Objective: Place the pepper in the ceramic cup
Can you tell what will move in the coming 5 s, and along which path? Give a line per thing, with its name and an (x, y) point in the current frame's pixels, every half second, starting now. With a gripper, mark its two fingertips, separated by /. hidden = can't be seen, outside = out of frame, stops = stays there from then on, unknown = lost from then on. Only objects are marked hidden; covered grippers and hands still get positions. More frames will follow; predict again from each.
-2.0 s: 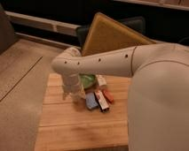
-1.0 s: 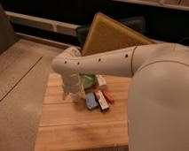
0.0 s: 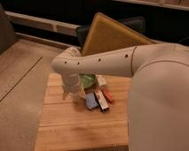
robot's right gripper: (66, 99)/(84, 97) (76, 85)/(94, 80) (83, 81)/(101, 75) (94, 87)/(111, 81) (101, 83)/(117, 79) (105, 78)/(120, 80) (109, 86)/(125, 88) (113, 90)/(128, 93) (107, 91)/(121, 93) (103, 93)/(117, 95) (104, 94)/(118, 96)

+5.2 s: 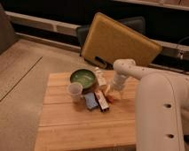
red pepper: (108, 96) (109, 96) (110, 96) (112, 95) (113, 94) (109, 79) (98, 73) (89, 74) (89, 72) (83, 74) (78, 78)
robot's right gripper: (106, 96)/(120, 98) (107, 97)/(121, 99) (105, 96)/(118, 98) (111, 97)/(115, 98) (113, 92)/(114, 92) (109, 75)/(110, 75) (93, 70)/(94, 70) (87, 70)/(88, 70) (89, 69)/(90, 69) (80, 69)/(81, 69) (75, 76)/(76, 76)

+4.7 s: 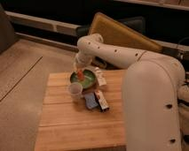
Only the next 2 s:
red pepper: (80, 75) (76, 81) (74, 84) (73, 85) (75, 84)
robot's right gripper: (77, 72)/(78, 71) (74, 78)/(75, 77) (67, 82)/(68, 81) (68, 83)/(70, 81) (65, 84)/(76, 79)

